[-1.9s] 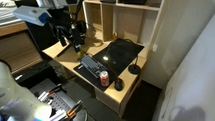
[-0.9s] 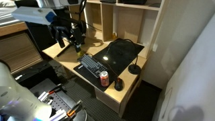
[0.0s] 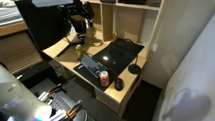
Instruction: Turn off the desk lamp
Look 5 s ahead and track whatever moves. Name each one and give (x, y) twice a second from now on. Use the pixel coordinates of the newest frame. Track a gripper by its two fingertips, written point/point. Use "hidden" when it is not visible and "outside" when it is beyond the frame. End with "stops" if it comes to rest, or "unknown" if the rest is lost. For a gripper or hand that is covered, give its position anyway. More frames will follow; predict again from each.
gripper: (92, 25)/(77, 26) (95, 18)/(80, 20) (93, 18)/(78, 21) (94, 17)/(78, 21) (93, 18)/(79, 24) (93, 17)/(79, 25) (93, 17)/(79, 24) outside/(75, 1) (92, 1)/(79, 7) (98, 15)/(86, 17) (100, 22)/(89, 23)

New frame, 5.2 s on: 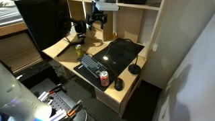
gripper: (102, 29)/(91, 31) (105, 31)/(95, 33) (110, 37)/(101, 38) (112, 38)/(104, 39) (116, 44)/(108, 45) (118, 44)/(110, 45) (120, 47)/(113, 49) (122, 48)/(115, 49) (121, 50)/(114, 52) (121, 51)/(114, 53) (119, 53)/(113, 55)

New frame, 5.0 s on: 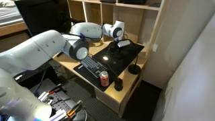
gripper: (119, 53)/(113, 55) (120, 52)/(114, 55) (122, 51)/(116, 54) (121, 52)/(115, 55) (118, 54)/(111, 56) (117, 55)/(111, 56) (117, 54)/(110, 55) (116, 54)/(110, 55) (115, 55)/(111, 56) stops

